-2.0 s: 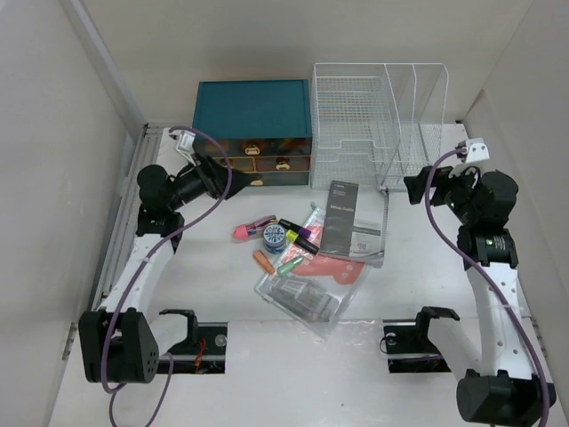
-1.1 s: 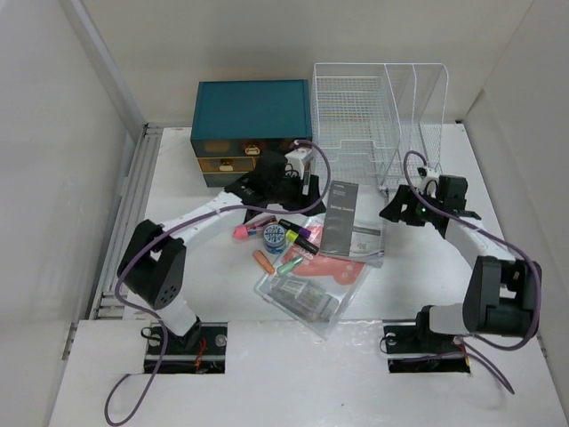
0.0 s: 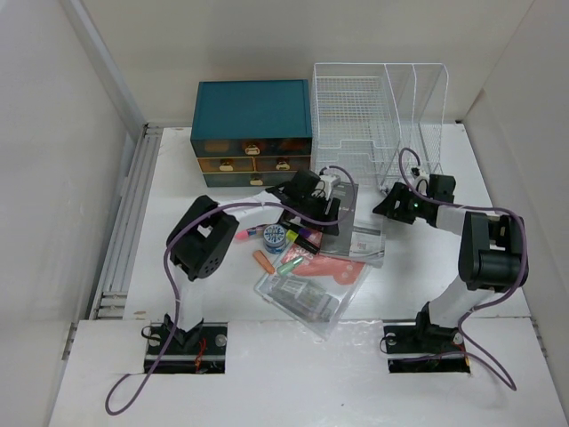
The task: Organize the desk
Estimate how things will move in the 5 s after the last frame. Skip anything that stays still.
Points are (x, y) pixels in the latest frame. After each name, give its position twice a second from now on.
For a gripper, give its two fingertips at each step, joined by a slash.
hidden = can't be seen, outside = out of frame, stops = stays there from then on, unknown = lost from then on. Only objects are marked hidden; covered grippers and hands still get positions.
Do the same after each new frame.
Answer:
grey and white setup guide: (355, 222) (355, 222) (357, 222) (360, 216) (371, 197) (371, 173) (365, 120) (357, 91) (350, 86) (351, 103) (351, 103)
robot's left gripper: (324, 227)/(338, 232) (325, 229)/(333, 232) (327, 232)/(330, 233) (330, 233)/(332, 234) (336, 206)/(343, 210) (300, 169)/(311, 176) (268, 185)/(280, 189) (265, 182)/(277, 186) (266, 183)/(277, 187) (267, 183)/(278, 188) (291, 220)/(296, 222)
robot's right gripper: (373, 210)/(386, 215) (374, 212)/(383, 215) (373, 212)/(378, 214) (371, 209)/(373, 210) (381, 189)/(383, 188) (389, 162)/(390, 160) (387, 94)/(388, 93) (374, 89)/(376, 89) (366, 69)/(379, 68) (374, 88)/(394, 78) (344, 236)/(353, 220)

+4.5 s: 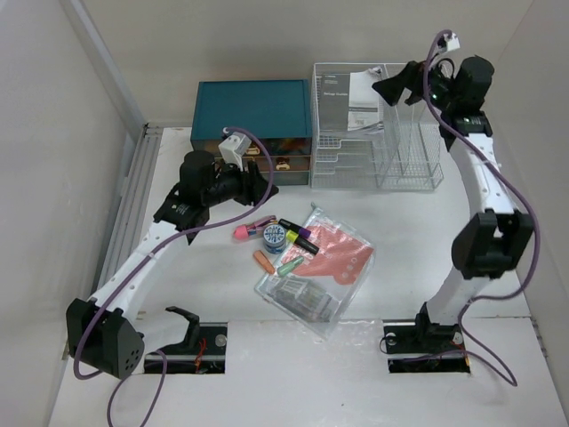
clear pouch with red booklet: (316, 270) (316, 270) (316, 270) (324, 268) (325, 268) (328, 267) (333, 266) (337, 264) (340, 263) (341, 266) (344, 259)
pale green mini highlighter: (290, 265) hidden hidden hidden hidden hidden hidden hidden hidden (316, 279) (317, 276)
robot's left gripper: (266, 183)/(278, 188) (288, 215)/(294, 218) (307, 264)/(314, 267) (309, 282)/(316, 285) (310, 288)/(317, 290) (319, 287)/(326, 289) (331, 286)/(338, 287) (338, 284)/(345, 286) (354, 281)/(360, 282) (358, 281)/(364, 282) (350, 274)/(360, 276)
robot's right gripper: (373, 84)/(393, 77) (343, 233)/(352, 216) (347, 237)/(362, 233) (355, 229)/(373, 228) (362, 226)/(381, 226) (360, 230)/(378, 233) (374, 224)/(395, 227) (370, 235)/(389, 241) (360, 235)/(370, 241) (361, 244)/(361, 244) (369, 235)/(369, 235)

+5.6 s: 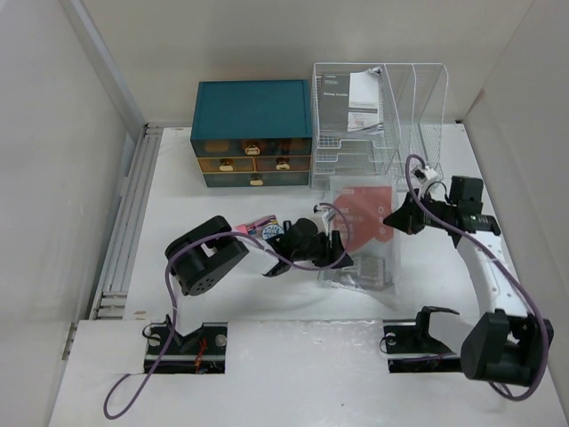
clear pouch with red booklet: (363, 234) (373, 197) (382, 156) (432, 83) (487, 59) (453, 74) (415, 84) (412, 92) (408, 99) (409, 106) (414, 108)
robot's left gripper: (341, 260)/(351, 262) (336, 252)/(345, 254) (333, 250)/(343, 252) (332, 250)/(341, 252) (330, 250)/(339, 253) (329, 251)/(338, 253) (328, 251)/(337, 254) (328, 251)/(337, 254) (330, 251)/(338, 254) (329, 251)/(338, 254) (323, 259)/(333, 262)
robot's right gripper: (384, 219)/(384, 219) (399, 198)/(399, 198) (419, 153)/(419, 153) (472, 95)/(472, 95) (509, 77)/(509, 77) (474, 87)/(474, 87) (423, 91)/(423, 91) (417, 97)/(417, 97) (411, 106)/(411, 106) (404, 111)/(424, 109) (447, 100)/(448, 100)

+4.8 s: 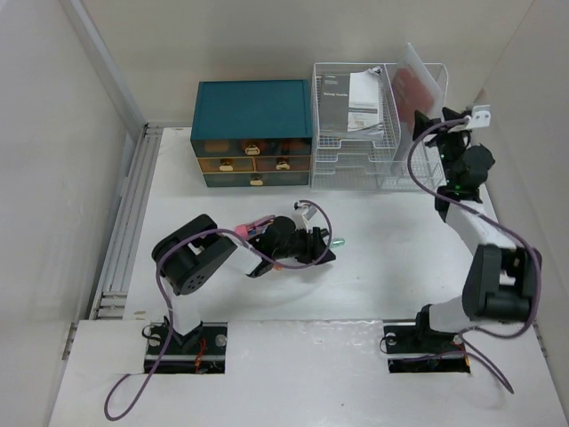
blue round jar: hidden hidden (273, 238) (273, 238) (273, 238) (274, 239) (274, 239) (275, 238) (280, 243) (296, 216) (288, 224)
pink-capped clear tube: (255, 228) (255, 228) (255, 228) (255, 228) (255, 228) (255, 228) (255, 228) (252, 224) (249, 218) (249, 217) (253, 224)
robot's left gripper: (325, 254)/(335, 256) (334, 246)/(337, 247) (233, 182)/(260, 182) (192, 197)/(230, 193) (189, 197)/(226, 193) (185, 197)/(223, 192) (185, 197)/(222, 192) (184, 197)/(222, 192) (189, 196)/(227, 193) (222, 199)/(254, 224) (230, 204)/(257, 242)
robot's right gripper: (418, 109)/(443, 107) (401, 144)/(428, 124) (330, 214)/(341, 187) (294, 234)/(300, 204) (274, 236)/(278, 207) (263, 247)/(269, 222) (266, 242)/(276, 218) (269, 243)/(277, 226) (275, 250)/(280, 232) (300, 222)/(292, 206) (294, 231)/(280, 214)

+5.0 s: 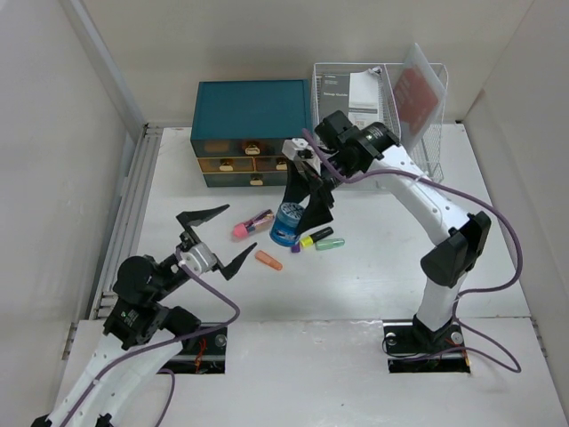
blue round jar: (287, 224) (281, 213) (262, 206) (263, 204) (265, 203) (267, 202) (265, 210) (264, 212) (264, 211) (264, 210) (261, 197)
robot's left gripper: (230, 204)/(257, 242) (233, 210)/(259, 251) (219, 206)/(250, 244) (231, 198)/(257, 235) (241, 179)/(269, 211) (242, 188)/(269, 223) (256, 194)/(277, 231) (265, 204)/(277, 228) (264, 206)/(276, 229) (265, 205)/(276, 229) (260, 200)/(274, 223)
robot's right gripper: (294, 231)/(280, 214) (289, 215)/(275, 196) (267, 214)/(255, 194) (260, 209)/(254, 186) (263, 209)/(260, 184) (267, 215)/(261, 191) (267, 224)/(259, 201) (264, 224)/(257, 200) (264, 225)/(257, 202) (264, 225)/(258, 194) (266, 214)/(265, 178)

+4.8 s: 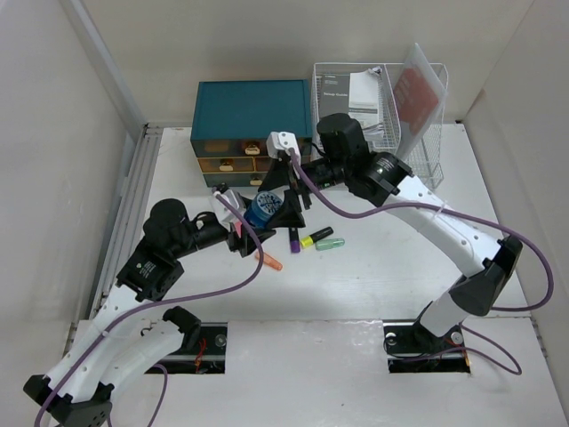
blue round jar: (263, 210) (259, 181) (254, 152) (258, 142) (268, 153) (274, 164) (279, 165) (283, 165) (286, 164) (291, 163) (307, 159)
robot's left gripper: (263, 205)/(275, 229) (258, 197)/(273, 218) (255, 155)/(274, 167) (263, 143)/(275, 143) (275, 164)/(282, 166) (283, 174)/(289, 178) (287, 174)/(293, 178) (292, 176)/(298, 179) (294, 175)/(299, 178) (292, 173)/(298, 176) (275, 161)/(285, 165)
robot's right gripper: (263, 224)/(258, 191) (280, 190)/(288, 148) (298, 197)/(308, 158) (295, 190)/(305, 146) (301, 195)/(308, 148) (293, 189)/(301, 143) (287, 187)/(294, 142) (280, 190)/(286, 146) (279, 185)/(285, 148) (281, 184)/(288, 147) (288, 190)/(297, 156)

